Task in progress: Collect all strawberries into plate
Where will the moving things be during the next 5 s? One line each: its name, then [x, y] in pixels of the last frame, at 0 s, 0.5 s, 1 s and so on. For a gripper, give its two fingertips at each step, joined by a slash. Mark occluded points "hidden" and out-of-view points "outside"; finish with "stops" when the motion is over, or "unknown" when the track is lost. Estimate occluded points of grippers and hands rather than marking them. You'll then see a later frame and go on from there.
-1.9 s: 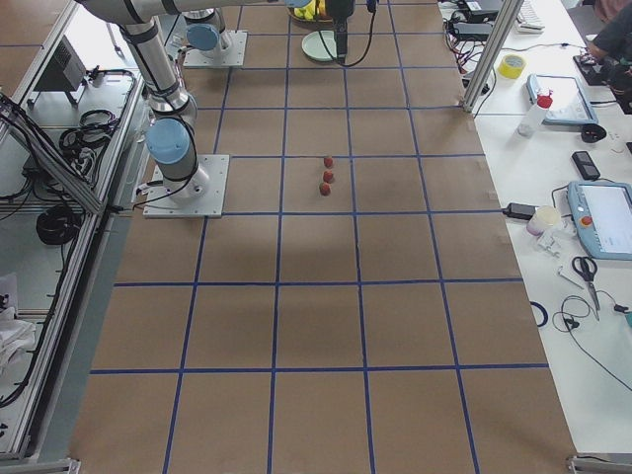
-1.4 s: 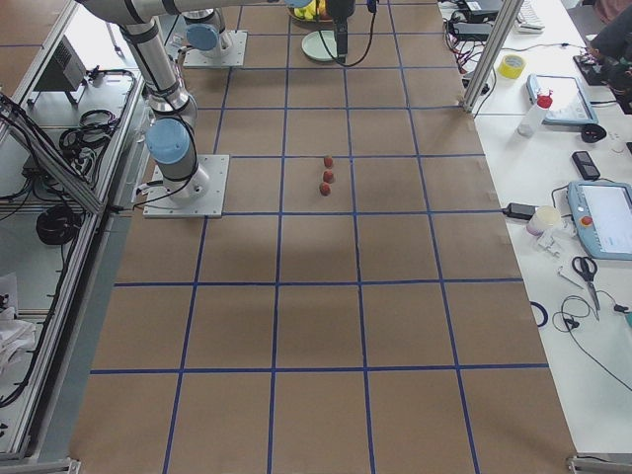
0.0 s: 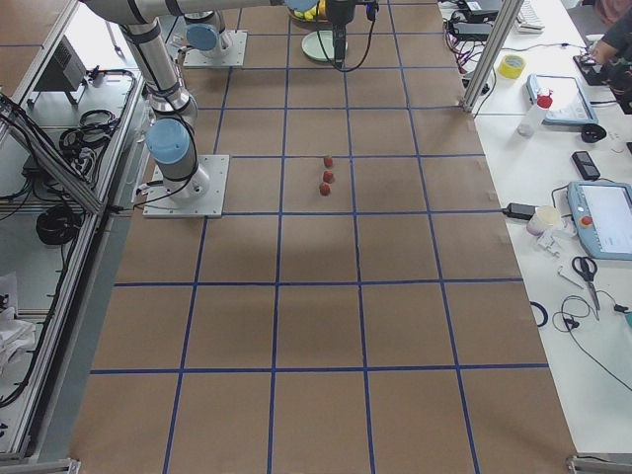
red strawberry: [325, 189] [325, 189] [325, 189] [325, 189] [325, 189] [325, 189] [326, 186] [330, 174] [332, 154] [331, 118] [330, 98]
robot's right gripper: [337, 48]/[338, 67] [334, 57]/[335, 76] [336, 93]/[337, 112] [332, 132]/[335, 151] [327, 162]/[331, 182] [323, 178]/[328, 197] [321, 186]/[324, 199] [328, 185]/[329, 192] [331, 150]/[330, 157] [330, 108]/[328, 113] [328, 95]/[326, 101]

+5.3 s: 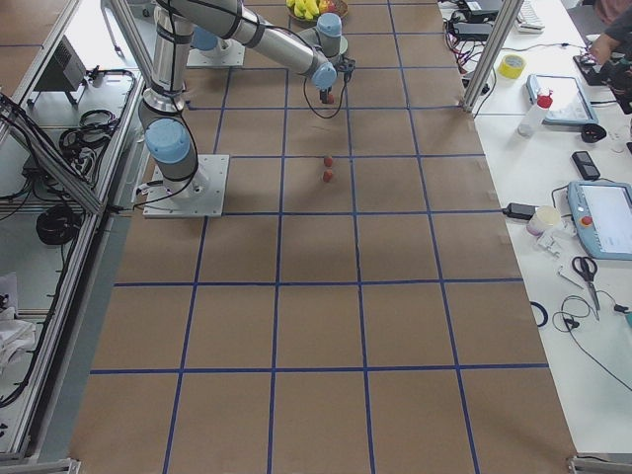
red strawberry: [328, 162] [328, 162] [328, 162] [328, 162] [328, 162] [328, 162] [327, 153] [326, 136] [325, 120] [324, 103] [323, 87]
robot's left gripper: outside outside outside [350, 18]/[352, 30] [341, 63]/[343, 76] [336, 84]/[338, 97] [335, 95]/[336, 106] [333, 103]/[333, 106] [331, 99]/[331, 102] [337, 72]/[337, 75] [340, 45]/[340, 49]
robot's right gripper: [328, 92]/[325, 103] [340, 88]/[335, 106] [339, 118]/[338, 136] [331, 141]/[333, 159] [327, 152]/[329, 170] [327, 157]/[327, 168] [330, 154]/[330, 162] [333, 127]/[332, 134] [328, 114]/[326, 121] [326, 107]/[323, 114] [327, 84]/[323, 91]

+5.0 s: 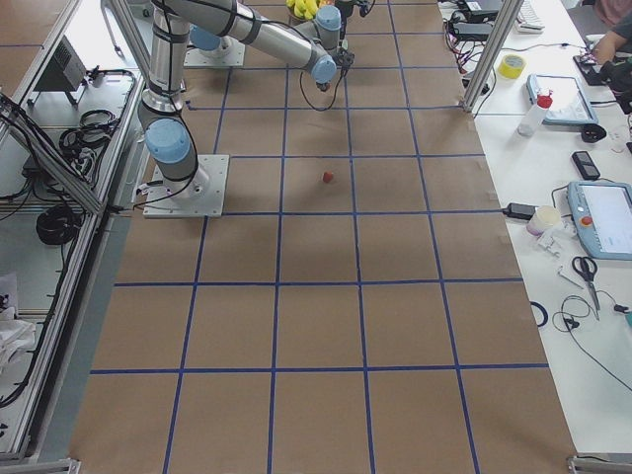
red strawberry: [328, 177] [328, 177] [328, 177] [328, 177] [328, 177] [328, 177] [328, 177] [329, 175] [332, 170] [334, 162] [331, 143]
robot's left gripper: [340, 44]/[340, 47] [336, 44]/[336, 48] [338, 34]/[339, 45] [339, 45]/[339, 57] [327, 70]/[327, 82] [325, 78]/[325, 89] [322, 81]/[322, 92] [322, 84]/[322, 93] [323, 85]/[323, 90] [332, 65]/[332, 70] [334, 44]/[334, 49]
robot's right gripper: [326, 83]/[323, 90] [321, 78]/[318, 85] [331, 78]/[324, 94] [337, 111]/[334, 129] [330, 157]/[332, 176] [327, 169]/[329, 186] [325, 176]/[326, 183] [329, 175]/[330, 182] [332, 168]/[333, 175] [332, 165]/[333, 171] [330, 149]/[330, 156]

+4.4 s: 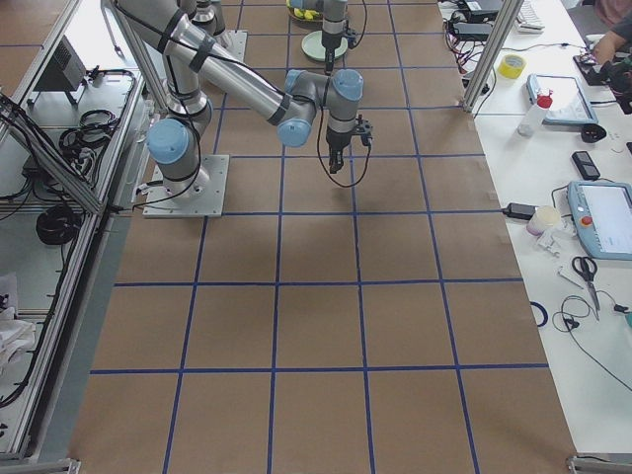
red strawberry: [335, 167] [332, 148] [329, 129] [326, 113] [322, 100] [320, 89] stops
robot's left gripper: [329, 73]/[329, 79] [334, 47]/[335, 52] [332, 43]/[333, 48] [333, 35]/[335, 45] [335, 18]/[337, 29] [335, 6]/[336, 18] [334, 6]/[336, 19] [335, 9]/[336, 21] [336, 26]/[336, 38] [334, 62]/[337, 74] [330, 84]/[334, 97]
robot's right gripper: [332, 166]/[333, 173] [331, 155]/[332, 162] [327, 131]/[326, 137] [327, 110]/[325, 116] [323, 98]/[320, 104] [322, 87]/[319, 93] [322, 88]/[319, 95] [332, 80]/[327, 97] [337, 71]/[335, 91] [336, 54]/[335, 73] [341, 47]/[342, 66]

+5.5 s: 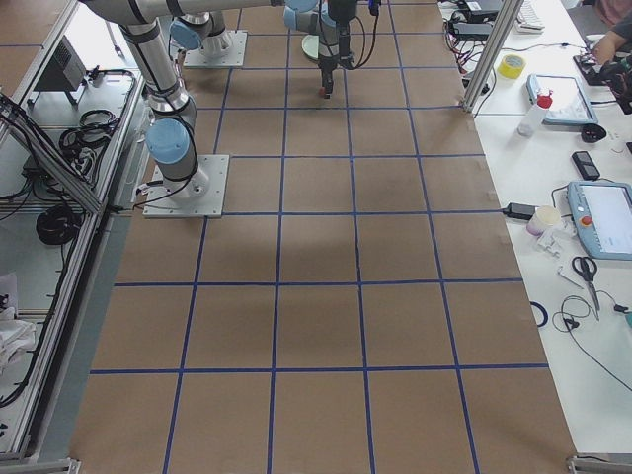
red strawberry: [323, 92] [324, 90] [326, 86] [323, 69] [321, 52] [319, 43] [316, 51] stops
robot's left gripper: [326, 87]/[329, 100] [326, 91]/[328, 99] [331, 86]/[332, 91] [342, 52]/[342, 56] [331, 39]/[331, 43] [325, 40]/[325, 48] [335, 31]/[337, 41] [343, 2]/[345, 12] outside outside outside

